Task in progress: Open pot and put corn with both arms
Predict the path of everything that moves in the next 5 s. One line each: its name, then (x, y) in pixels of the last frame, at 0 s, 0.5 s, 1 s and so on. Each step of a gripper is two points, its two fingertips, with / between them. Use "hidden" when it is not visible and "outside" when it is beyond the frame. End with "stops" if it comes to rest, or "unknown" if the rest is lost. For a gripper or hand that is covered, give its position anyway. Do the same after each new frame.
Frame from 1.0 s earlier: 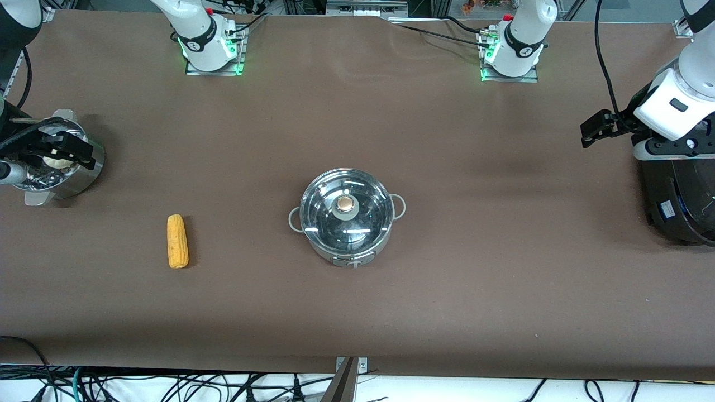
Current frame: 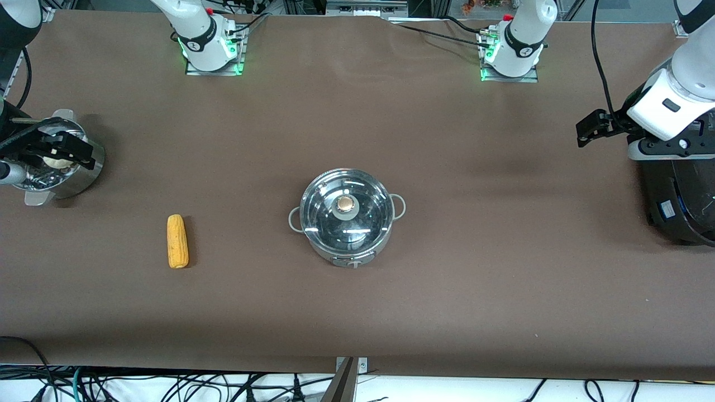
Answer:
yellow corn cob: (178, 241) (178, 241) (178, 241) (178, 241) (178, 241) (178, 241) (177, 241) (175, 239) (174, 237) (192, 227) (280, 218)
glass pot lid with knob: (346, 211) (346, 211) (346, 211) (346, 211) (346, 211) (346, 211) (347, 209) (350, 204) (362, 198) (459, 182) (528, 196)
robot's left gripper: (581, 142)/(627, 141) (572, 142)/(618, 142) (533, 139)/(578, 144) (429, 177)/(467, 191) (351, 198)/(385, 217) (330, 199)/(360, 216) (327, 197)/(357, 214) (334, 203)/(350, 213) (344, 182)/(361, 192) (458, 182)/(479, 186) (523, 199)/(542, 200)
robot's right gripper: (42, 164)/(90, 165) (42, 164)/(90, 165) (51, 168)/(98, 169) (54, 169)/(100, 170) (63, 176)/(107, 176) (109, 229)/(145, 226) (153, 251)/(183, 245) (167, 247)/(190, 241) (167, 241)/(181, 238) (186, 230)/(198, 228) (282, 220)/(295, 219)

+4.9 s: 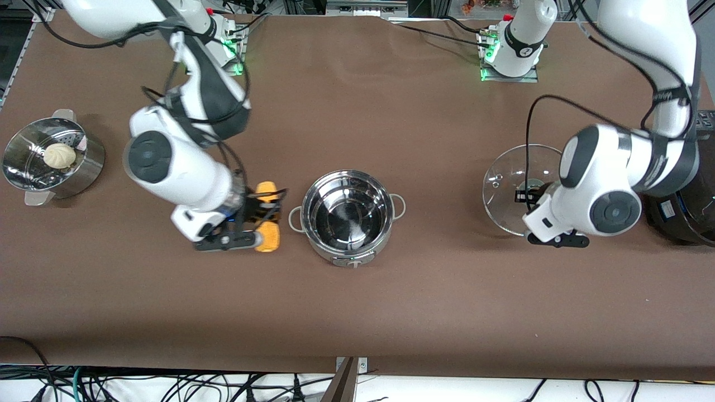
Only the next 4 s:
yellow corn cob: (267, 217) (327, 222) (343, 222) (349, 220) stops
glass pot lid with knob: (528, 191) (528, 215) (526, 218) stops
robot's left gripper: (522, 194)/(542, 196) (527, 210)/(544, 212) (531, 203)/(565, 207) (583, 172)/(628, 175) (605, 155)/(652, 155) (606, 147)/(653, 146) (602, 147)/(649, 147) stops
robot's right gripper: (263, 221)/(276, 220) (321, 227)/(334, 225) (347, 223)/(358, 221) (337, 224)/(356, 222) (259, 212)/(297, 211) (138, 201)/(179, 206) (60, 184)/(103, 190) (46, 143)/(90, 150) (56, 154)/(98, 160)

